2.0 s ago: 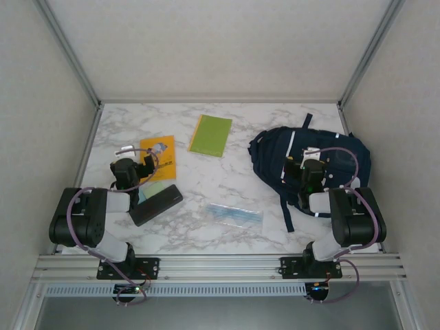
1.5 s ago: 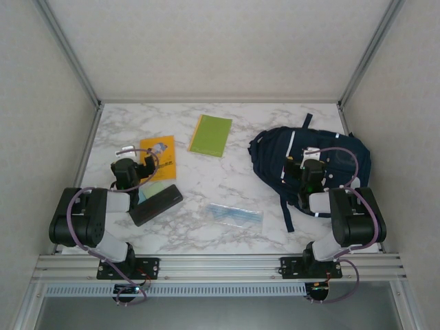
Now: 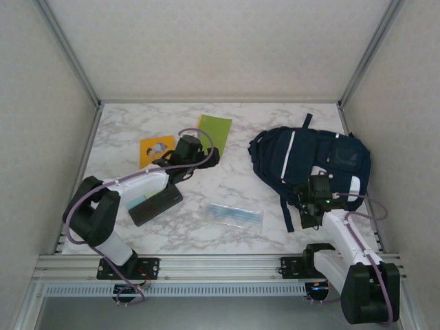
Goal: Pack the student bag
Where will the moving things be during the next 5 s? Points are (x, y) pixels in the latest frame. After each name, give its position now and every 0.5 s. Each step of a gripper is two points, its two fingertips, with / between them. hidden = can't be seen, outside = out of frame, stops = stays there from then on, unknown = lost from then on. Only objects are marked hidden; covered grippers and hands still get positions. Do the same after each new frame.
navy blue backpack: (311, 170) (305, 158) (298, 145) (292, 136) (285, 137) stops
left gripper: (217, 151)/(217, 162) (233, 157)/(233, 168) (248, 164)/(248, 174) (262, 167)/(261, 176) (265, 155)/(263, 162) (267, 152)/(265, 159) (267, 152)/(265, 157) (260, 145)/(259, 151) (254, 147)/(253, 152) (259, 147)/(259, 154) (263, 146)/(266, 154)
right gripper: (297, 188)/(303, 224) (293, 173)/(298, 200) (290, 157)/(293, 175) (286, 145)/(288, 155) (280, 142)/(283, 152) (278, 142)/(282, 152) (278, 143)/(282, 152) (278, 145)/(282, 155) stops

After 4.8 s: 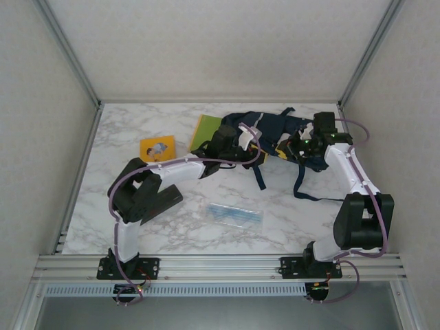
left gripper: (263, 146)/(267, 156) (265, 145)/(265, 151) (263, 145)/(263, 151) (261, 144)/(261, 150) (259, 144)/(259, 150) (250, 146)/(248, 150) (246, 147)/(244, 151) (242, 148)/(240, 152) (239, 149)/(237, 153) (240, 150)/(237, 155) (241, 152)/(238, 157)
right gripper: (277, 148)/(281, 157) (276, 146)/(280, 155) (274, 147)/(279, 156) (274, 150)/(278, 158) (275, 151)/(280, 159) (278, 155)/(283, 161) (283, 157)/(286, 163) (287, 160)/(290, 165) (290, 162)/(294, 166) stops

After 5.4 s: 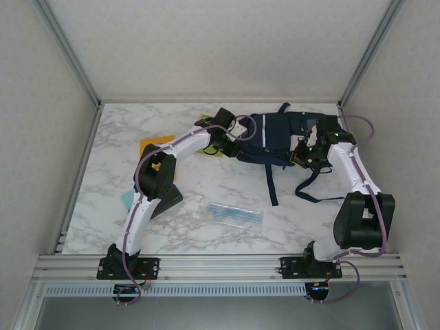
navy blue backpack: (285, 138) (284, 139) (283, 139) (286, 139) (287, 140) (286, 141) (277, 141) (269, 142) (267, 142) (270, 141) (272, 141)
left gripper: (241, 149)/(239, 154) (239, 152)/(237, 156) (252, 158)/(249, 163) (267, 163)/(265, 168) (268, 169)/(266, 174) (262, 173)/(260, 179) (249, 175)/(247, 179) (249, 175)/(246, 179) (266, 172)/(263, 176) (268, 165)/(266, 169) (256, 158)/(254, 161)
right gripper: (290, 159)/(294, 164) (295, 159)/(298, 164) (299, 153)/(308, 165) (292, 146)/(309, 173) (277, 162)/(286, 185) (278, 172)/(282, 181) (284, 168)/(289, 174) (292, 159)/(300, 166) (292, 153)/(308, 169) (282, 161)/(299, 184) (284, 165)/(296, 183)

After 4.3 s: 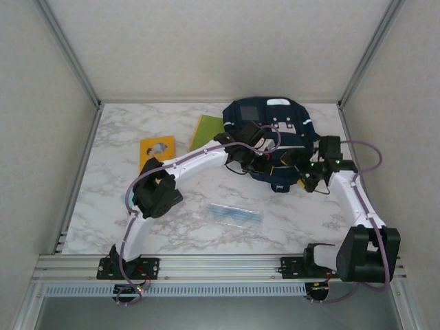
left gripper: (273, 168)/(271, 173) (261, 161)/(259, 164) (248, 153)/(246, 156) (236, 145)/(234, 148) (221, 133)/(221, 138) (206, 120)/(207, 128) (195, 112)/(197, 122) (198, 116)/(196, 128) (202, 120)/(195, 134) (202, 123)/(194, 138) (209, 128)/(198, 144)
right gripper: (282, 159)/(300, 184) (283, 164)/(297, 183) (285, 168)/(294, 182) (283, 169)/(289, 179) (269, 159)/(278, 170) (255, 149)/(266, 161) (242, 140)/(255, 153) (232, 137)/(244, 150) (221, 135)/(234, 146) stops

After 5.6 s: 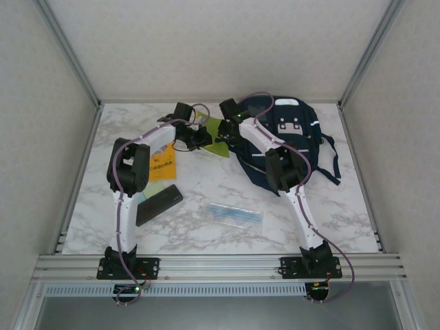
green notebook: (212, 135) (202, 126) (196, 112) (209, 116) (261, 120) (313, 124) (339, 155) (336, 154) (333, 152) (330, 151) (324, 147)
left gripper: (209, 135)/(206, 144) (205, 128)/(202, 136) (203, 117)/(201, 124) (210, 122)/(207, 130) (233, 135)/(229, 146) (255, 147)/(251, 162) (279, 166)/(271, 173) (276, 166)/(268, 173) (272, 157)/(266, 163) (269, 141)/(265, 146) (267, 128)/(263, 133)
right gripper: (219, 135)/(231, 146) (215, 132)/(231, 148) (213, 127)/(226, 147) (222, 125)/(225, 137) (268, 129)/(272, 138) (314, 133)/(318, 138) (332, 164)/(337, 169) (330, 164)/(335, 169) (329, 163)/(333, 168) (328, 162)/(332, 167) (323, 159)/(327, 164)

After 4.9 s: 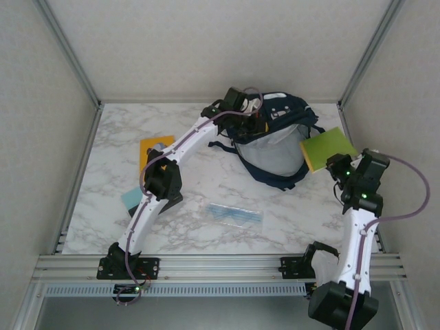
navy blue backpack: (272, 140) (271, 139) (269, 139) (266, 140) (264, 141) (259, 144) stops
green notebook: (329, 149) (305, 139) (282, 129) (270, 133) (268, 136) hidden hidden hidden hidden hidden hidden
orange picture book: (157, 159) (157, 159) (157, 159) (157, 159) (157, 159) (157, 159) (157, 159) (157, 159) (172, 159) (186, 159) (186, 160)
left gripper: (267, 129)/(263, 133) (267, 125)/(263, 130) (267, 120)/(263, 126) (265, 122)/(262, 127) (261, 128)/(258, 133) (241, 139)/(236, 145) (185, 139)/(177, 149) (157, 143)/(146, 157) (167, 144)/(156, 160) (181, 142)/(169, 158) (181, 142)/(169, 158)
right gripper: (327, 161)/(331, 166) (304, 150)/(308, 155) (280, 139)/(284, 145) (272, 140)/(278, 143) (277, 139)/(289, 132) (272, 136)/(279, 130) (225, 133)/(227, 138) (200, 139)/(199, 148) (195, 145)/(194, 155) (195, 148)/(194, 157) (196, 150)/(194, 159)

